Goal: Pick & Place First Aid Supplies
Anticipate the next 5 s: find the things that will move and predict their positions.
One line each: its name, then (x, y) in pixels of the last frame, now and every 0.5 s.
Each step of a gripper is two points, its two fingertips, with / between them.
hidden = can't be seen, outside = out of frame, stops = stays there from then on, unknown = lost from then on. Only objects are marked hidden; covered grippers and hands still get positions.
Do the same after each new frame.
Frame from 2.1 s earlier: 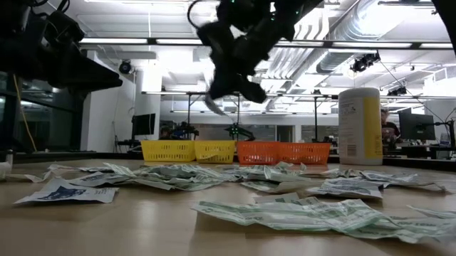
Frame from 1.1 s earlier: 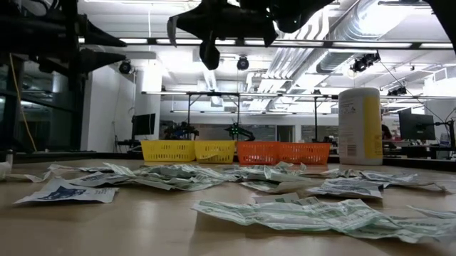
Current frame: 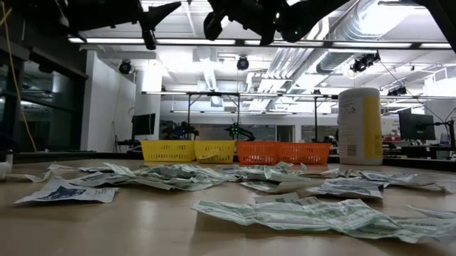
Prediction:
white wrapped bandage strip: hidden hidden hidden hidden hidden (198, 29) (169, 107) (174, 126) (174, 140) (172, 154) (172, 156)
robot's left gripper: (181, 2)/outside (184, 2)/outside outside outside outside (201, 37)/(201, 37) (167, 105)/(167, 105) (174, 123)/(174, 123) (173, 132)/(175, 131) (169, 125)/(175, 120) (132, 116)/(136, 112)
robot's right gripper: outside outside outside outside outside outside/(210, 1) (218, 4)/(213, 17) (215, 16)/(211, 29) (215, 24)/(211, 37) (215, 28)/(212, 42) (212, 31)/(210, 44)

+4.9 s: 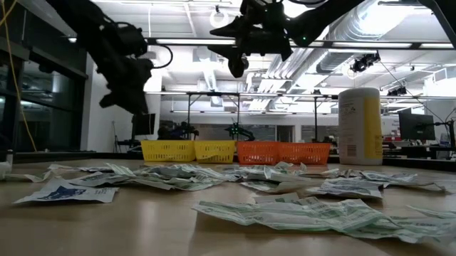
robot's left gripper: (142, 116)/(146, 112) (136, 116)/(137, 114) (171, 131)/(168, 131) (172, 150)/(166, 152) (172, 163)/(166, 165) (159, 178)/(156, 179) (155, 164)/(155, 164) (170, 125)/(170, 125) (173, 129)/(173, 129) (172, 138)/(174, 137) (173, 120)/(179, 117)
robot's right gripper: (212, 31)/(210, 45) (209, 32)/(207, 45) (209, 32)/(207, 46) (211, 31)/(208, 45) (212, 29)/(209, 43) (216, 49)/(215, 63) (234, 95)/(236, 104) (231, 121)/(234, 125) (218, 120)/(220, 124) (227, 129)/(229, 133) (256, 131)/(258, 135)

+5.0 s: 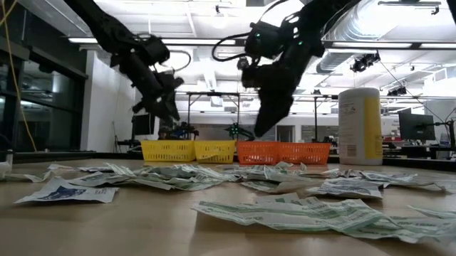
small wrapped bandage: (326, 173) (326, 173) (330, 173) (333, 173) (337, 174) (310, 160) (256, 108) (228, 65) (226, 62) (222, 57) (221, 64)
robot's left gripper: (173, 120)/(179, 117) (172, 90)/(177, 85) (164, 84)/(168, 78) (161, 83)/(165, 76) (161, 82)/(165, 75) (159, 83)/(163, 76) (176, 72)/(179, 64) (209, 65)/(213, 55) (221, 62)/(225, 53) (227, 67)/(231, 60) (228, 65)/(228, 65)
robot's right gripper: (256, 131)/(258, 135) (322, 132)/(319, 137) (340, 151)/(331, 153) (344, 178)/(337, 176) (343, 186)/(342, 185) (305, 165)/(305, 165) (241, 107)/(241, 107) (226, 58)/(226, 58) (223, 55)/(224, 56) (221, 48)/(221, 48) (219, 45)/(219, 46)

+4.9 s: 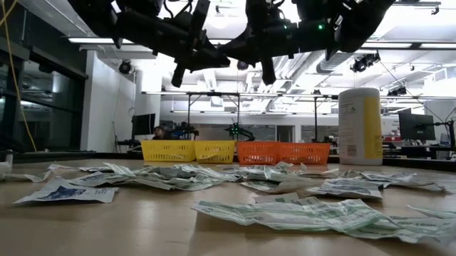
small wrapped bandage: (222, 58) (216, 87) (196, 112) (173, 131) (167, 142) hidden hidden hidden hidden hidden hidden
robot's left gripper: (228, 65)/(228, 64) (217, 88)/(217, 87) (194, 111)/(194, 111) (173, 130)/(173, 130) (166, 137)/(170, 135) (161, 125)/(166, 121) (109, 117)/(114, 114) (72, 131)/(80, 124) (47, 151)/(57, 144) (47, 167)/(56, 161) (54, 168)/(64, 159)
robot's right gripper: (219, 47)/(219, 47) (235, 42)/(238, 50) (251, 49)/(255, 60) (252, 55)/(258, 64) (254, 60)/(261, 70) (257, 67)/(264, 77) (259, 72)/(266, 81) stops

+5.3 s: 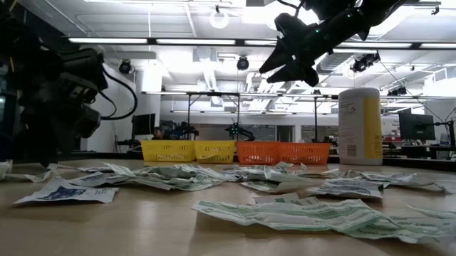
thin white bandage packet: (62, 168) (62, 168) (63, 169) (119, 138) (152, 125) (162, 127) (156, 137) (156, 148) hidden hidden hidden
blue and white wipe packet: (97, 169) (97, 169) (96, 169) (106, 169) (110, 169) stops
robot's left gripper: (32, 182)/(48, 167) (35, 182)/(46, 173) (45, 176)/(46, 175) (112, 135)/(112, 135) (147, 113)/(147, 113) (167, 119)/(167, 119) (163, 131)/(163, 131) (155, 135)/(157, 136) (127, 130)/(130, 126) (103, 157)/(109, 152) (88, 175)/(99, 166)

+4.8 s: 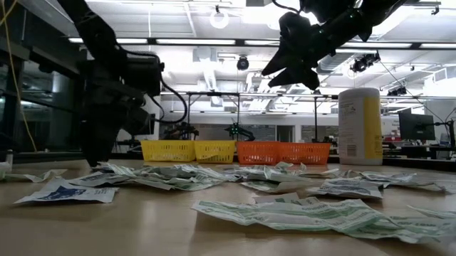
blue and white wipe packet: (110, 169) (110, 169) (113, 169) (129, 163) (172, 116) (200, 109) (208, 122) (217, 127) (216, 130) stops
robot's left gripper: (91, 171)/(100, 164) (95, 173)/(105, 165) (97, 171)/(100, 169) (112, 156)/(112, 156) (160, 104)/(160, 104) (190, 101)/(190, 101) (203, 112)/(203, 112) (215, 114)/(215, 114) (208, 124)/(208, 124) (209, 123)/(209, 123) (209, 123)/(212, 122)

